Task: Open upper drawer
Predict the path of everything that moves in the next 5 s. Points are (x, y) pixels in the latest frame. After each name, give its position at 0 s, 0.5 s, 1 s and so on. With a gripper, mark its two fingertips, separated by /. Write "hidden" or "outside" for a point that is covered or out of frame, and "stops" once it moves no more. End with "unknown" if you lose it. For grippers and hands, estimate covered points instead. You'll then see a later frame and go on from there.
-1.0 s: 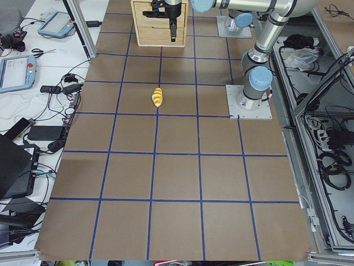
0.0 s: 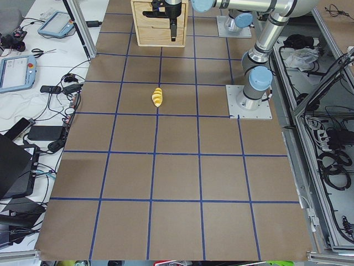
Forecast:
wooden upper drawer with black handle: (159, 9) (159, 9) (159, 9) (159, 9) (159, 9) (159, 9) (159, 13) (159, 17) (159, 21) (159, 28) (159, 30)
robot gripper: (173, 42)/(173, 39) (173, 42)/(173, 39) (171, 39)/(171, 36) (166, 35)/(166, 33) (160, 32)/(160, 29) (155, 28)/(155, 25) (154, 32)/(154, 29) (153, 37)/(153, 34) (153, 43)/(153, 40) (153, 50)/(153, 47) (160, 47)/(160, 44)

